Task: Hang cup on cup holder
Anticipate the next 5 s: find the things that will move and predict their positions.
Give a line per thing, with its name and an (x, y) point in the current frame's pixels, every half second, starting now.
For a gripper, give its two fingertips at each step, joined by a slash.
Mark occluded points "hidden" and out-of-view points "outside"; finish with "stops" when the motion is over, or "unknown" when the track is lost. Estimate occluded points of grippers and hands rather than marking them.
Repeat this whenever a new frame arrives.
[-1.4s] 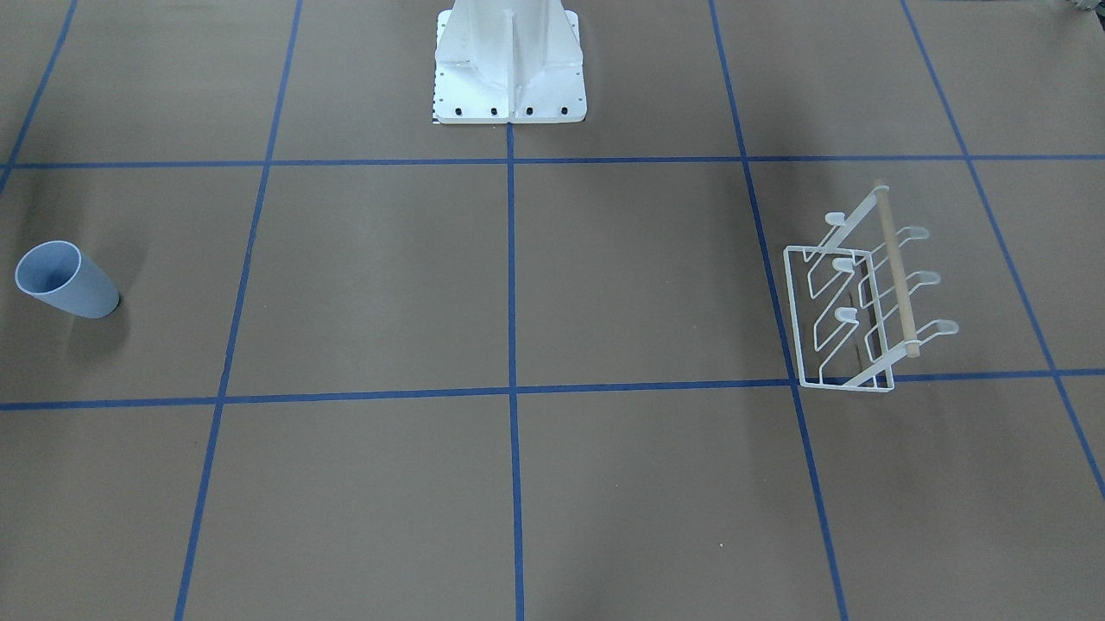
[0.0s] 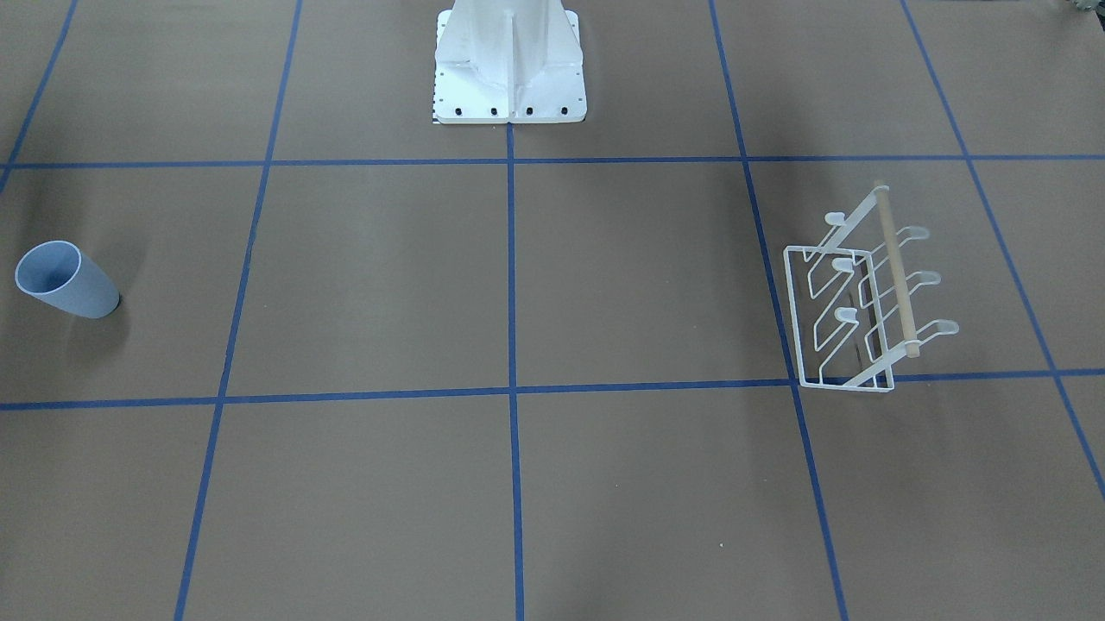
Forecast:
light blue cup: (67, 279) (67, 279) (67, 279) (67, 279) (67, 279) (67, 279) (67, 279) (68, 279) (69, 279) (78, 277) (99, 270)
robot's right gripper: outside outside outside outside outside (13, 283)/outside (37, 279)/outside (54, 270)/outside (55, 273)/outside (46, 284)/(21, 294) (63, 277)/(60, 278)

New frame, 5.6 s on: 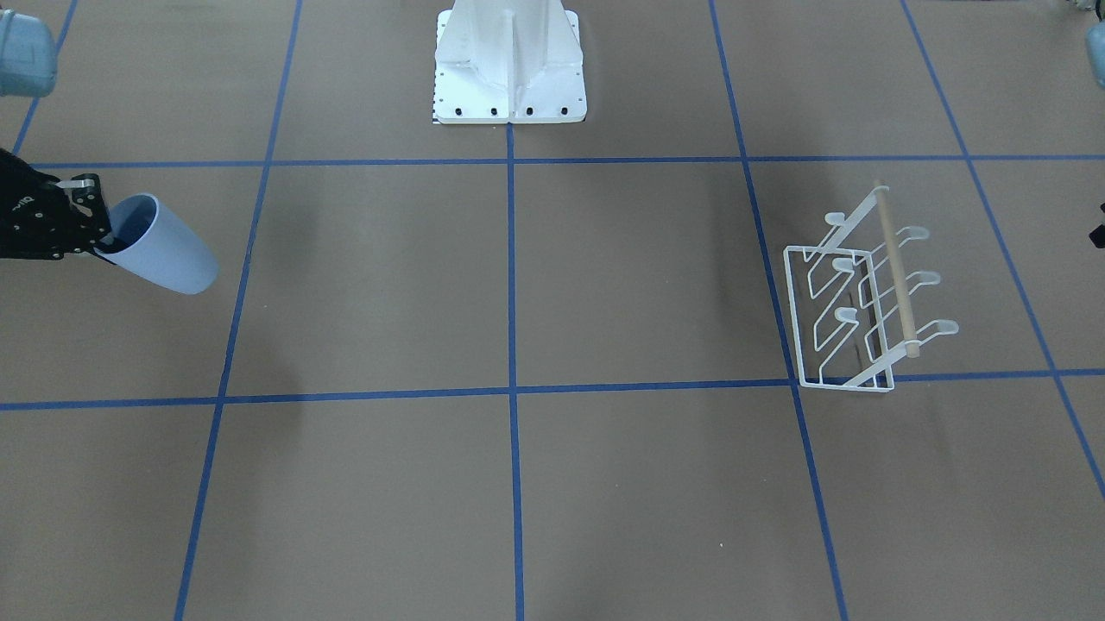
light blue cup: (159, 245) (243, 200) (327, 154) (394, 98) (455, 38) (491, 3) (494, 1) stops
robot's left gripper: outside/(1096, 243) (1061, 273)/(1013, 272) (913, 246)/(890, 226) (771, 173)/(757, 129) (659, 84)/(658, 19) (602, 52)/outside (575, 35)/outside (560, 26)/outside (545, 15)/outside (538, 10)/outside (531, 4)/outside
robot's right gripper: (124, 254)/(120, 256) (229, 230)/(226, 232) (303, 177)/(301, 180) (408, 95)/(406, 99) (470, 26)/(470, 31) outside outside/(479, 3) (482, 7)/(482, 12) stops

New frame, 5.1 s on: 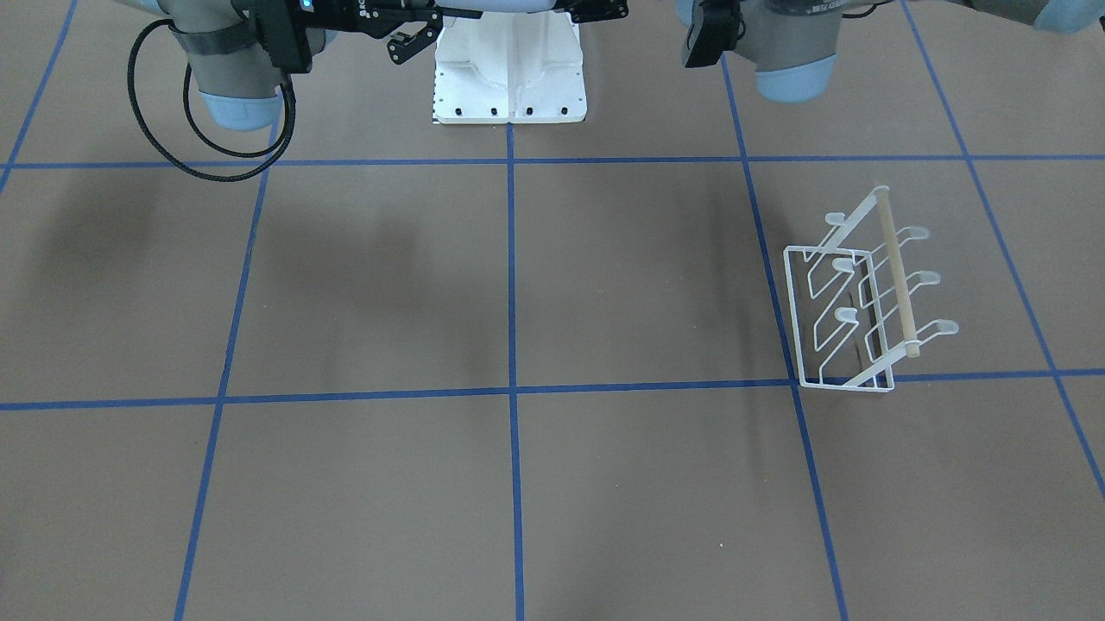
light blue cup: (501, 0) (504, 0) (516, 5) (566, 52) (642, 104) (726, 146) (801, 182) (854, 202) (882, 248) (885, 291) (878, 303)
robot's left gripper: (531, 3)/outside (532, 1)/outside (547, 11)/outside (603, 66)/(603, 18) (684, 147)/(667, 108) (786, 182)/(749, 154) (851, 173)/(799, 154) (910, 186)/(850, 173) (934, 248)/(870, 240) (935, 299)/(871, 291) (933, 311)/(871, 304)
robot's right gripper: (488, 3)/(488, 9) outside/(479, 38) (422, 0)/(424, 94) (326, 159)/(312, 235) (172, 327)/(120, 384) (32, 413)/outside outside outside outside stops

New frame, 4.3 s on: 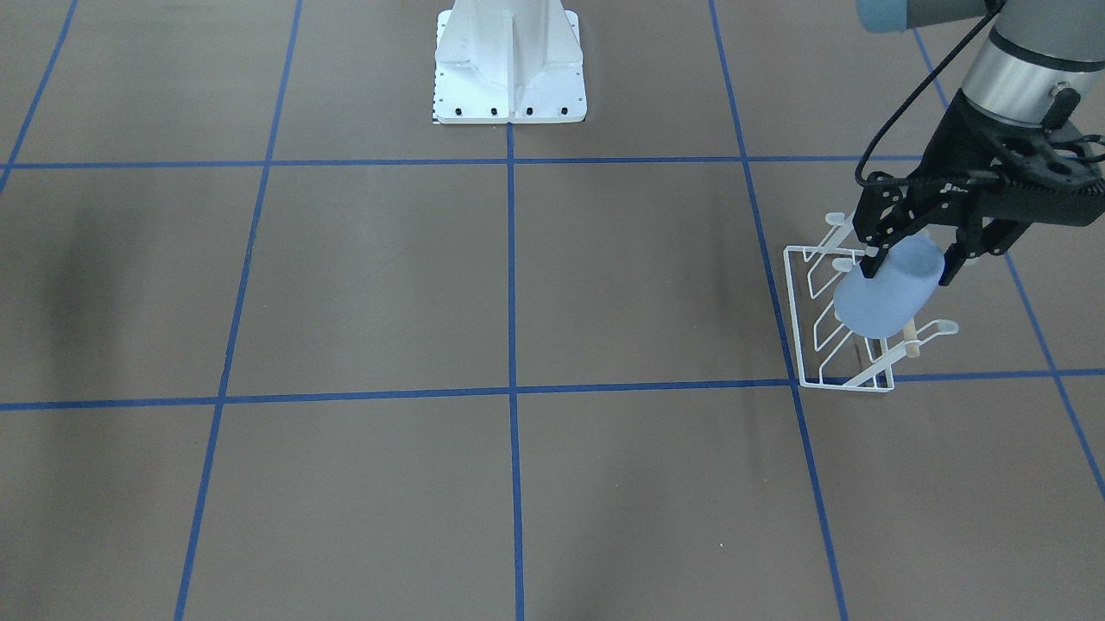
light blue cup: (887, 286) (881, 298) (874, 309) (865, 314) (851, 310) (842, 317) (834, 328) (825, 328) stops
robot's left gripper: (936, 282)/(871, 275) (933, 308)/(871, 300) (918, 311)/(858, 304) (906, 308)/(848, 301) (891, 305)/(834, 298) (888, 311)/(833, 305) (911, 307)/(839, 301) (975, 305)/(897, 296) outside/(1031, 267) outside outside

